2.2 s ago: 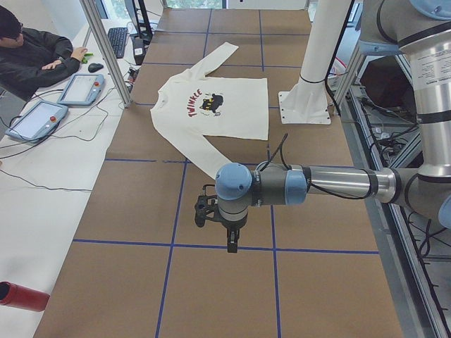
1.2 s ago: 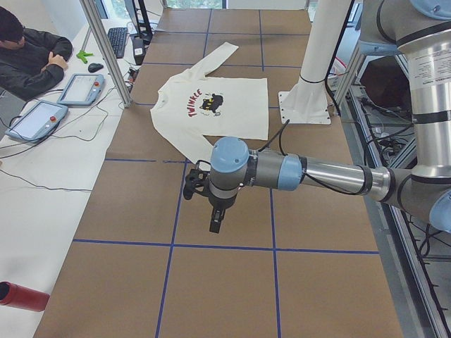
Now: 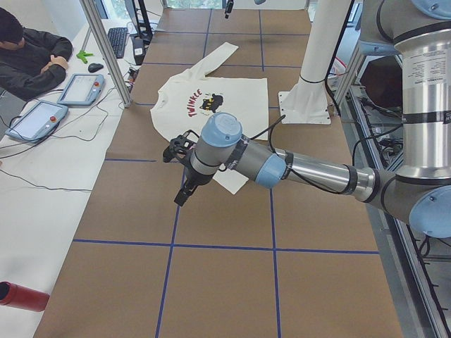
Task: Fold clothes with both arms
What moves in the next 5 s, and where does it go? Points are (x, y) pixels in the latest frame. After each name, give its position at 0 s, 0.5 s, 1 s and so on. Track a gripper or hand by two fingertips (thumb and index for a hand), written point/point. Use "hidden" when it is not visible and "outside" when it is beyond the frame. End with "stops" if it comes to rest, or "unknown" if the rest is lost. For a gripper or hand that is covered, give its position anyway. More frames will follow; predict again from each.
robot's right gripper: (226, 19)/(226, 15) (224, 37)/(224, 33) (224, 43)/(224, 40) (226, 44)/(225, 41) (226, 45)/(226, 42) (226, 44)/(226, 44) (224, 42)/(224, 42) (213, 40)/(213, 40) (191, 42)/(191, 41) (174, 65)/(174, 65) (177, 94)/(177, 94)

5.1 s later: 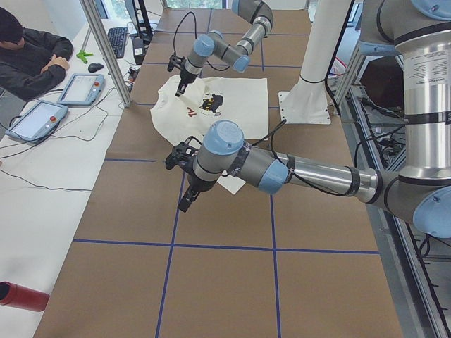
robot's left gripper: (183, 208)/(198, 187) (184, 209)/(198, 188) (179, 203)/(195, 183) (167, 184)/(186, 168) (189, 168)/(204, 152) (214, 168)/(226, 152) (235, 174)/(244, 159) (243, 181)/(251, 168) (244, 182)/(250, 172) (244, 182)/(249, 174) (245, 182)/(249, 175)
robot's right gripper: (177, 96)/(177, 96) (177, 104)/(177, 103) (175, 104)/(177, 97) (170, 82)/(174, 71) (174, 57)/(174, 48) (188, 34)/(185, 26) (206, 17)/(202, 10) (211, 14)/(207, 8) stops

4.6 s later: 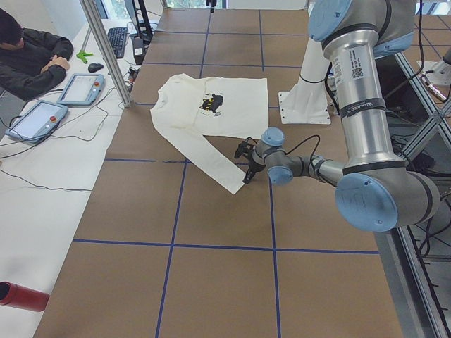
cream long-sleeve shirt: (207, 118) (207, 118) (207, 118) (207, 118) (207, 118) (207, 118) (207, 118) (207, 117) (207, 115) (208, 112) (209, 109)
robot's left gripper: (244, 182)/(249, 175) (245, 181)/(248, 177) (246, 179)/(246, 179) (243, 181)/(247, 175) (241, 183)/(249, 172) (242, 184)/(247, 174) (243, 182)/(246, 177) (237, 174)/(237, 174) (204, 151)/(205, 151) (184, 114)/(184, 113) (168, 87)/(168, 87)

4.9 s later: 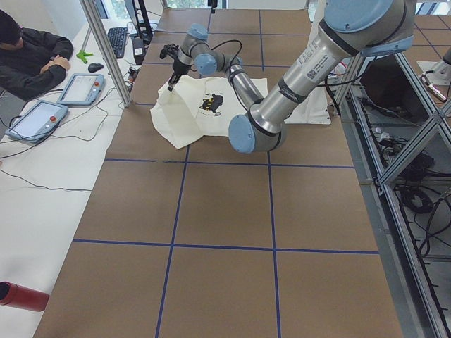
hand (as seen in image) on the right: (54, 58)/(56, 56) (60, 59)/(64, 58) (61, 59)/(65, 58) (61, 59)/(65, 58) (62, 60)/(66, 59) (64, 61)/(69, 61) stops
hand (as seen in image, with watch) on the left: (46, 68)/(41, 72) (34, 66)/(36, 71) (28, 51)/(28, 52) (22, 36)/(19, 32) (21, 27)/(17, 22) (22, 21)/(17, 16) (22, 18)/(17, 12) (22, 18)/(16, 11) (22, 19)/(16, 14) (23, 21)/(17, 17) (24, 21)/(17, 18)
robot's left gripper: (170, 91)/(171, 91) (172, 74)/(173, 74) (194, 75)/(194, 75) (202, 71)/(203, 71) (201, 68)/(206, 61) (193, 78)/(202, 67) (198, 94)/(208, 83) (215, 115)/(223, 102) (244, 127)/(245, 115) (256, 139)/(256, 129) (263, 141)/(262, 133)
robot's right gripper: (213, 14)/(210, 8) (214, 14)/(210, 8) (214, 14)/(210, 8) (214, 14)/(211, 8) (214, 14)/(210, 8) (211, 18)/(208, 12) (213, 32)/(212, 25) (230, 48)/(231, 43) (250, 58)/(254, 55) (255, 61)/(258, 57) (255, 61)/(258, 57)

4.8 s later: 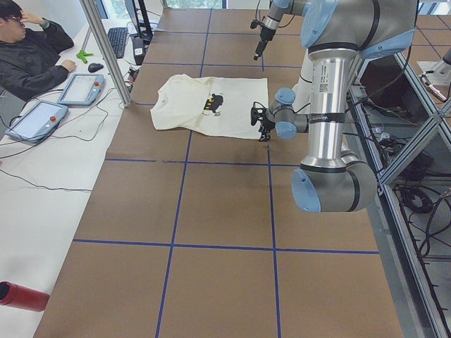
robot's left gripper: (260, 141)/(260, 132) (264, 142)/(263, 133) (265, 141)/(264, 134) (265, 141)/(265, 135) (265, 138)/(265, 137) (265, 135)/(265, 135) (262, 130)/(262, 130) stops
robot's right gripper: (255, 61)/(258, 57) (255, 61)/(258, 57) (255, 61)/(258, 58) (255, 61)/(258, 58) (255, 61)/(258, 58) (257, 63)/(261, 60) (260, 71)/(265, 67) (261, 77)/(266, 73) (263, 81)/(267, 77) stops

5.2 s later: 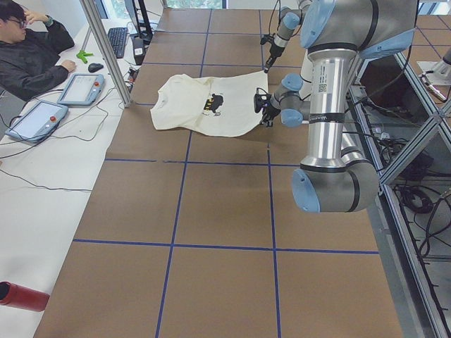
robot's left gripper: (261, 123)/(261, 123) (280, 97)/(280, 97) (269, 92)/(269, 92) (231, 93)/(231, 92) (200, 100)/(200, 100) (183, 118)/(183, 118) (182, 123)/(182, 123) (184, 124)/(186, 118) (209, 128)/(213, 115) (227, 138)/(229, 128) (234, 139)/(235, 130)
robot's right gripper: (266, 72)/(266, 72) (272, 47)/(272, 47) (262, 39)/(262, 39) (239, 37)/(239, 37) (215, 51)/(215, 51) (201, 61)/(201, 60) (197, 67)/(197, 67) (195, 69)/(198, 66) (195, 67)/(200, 60) stops

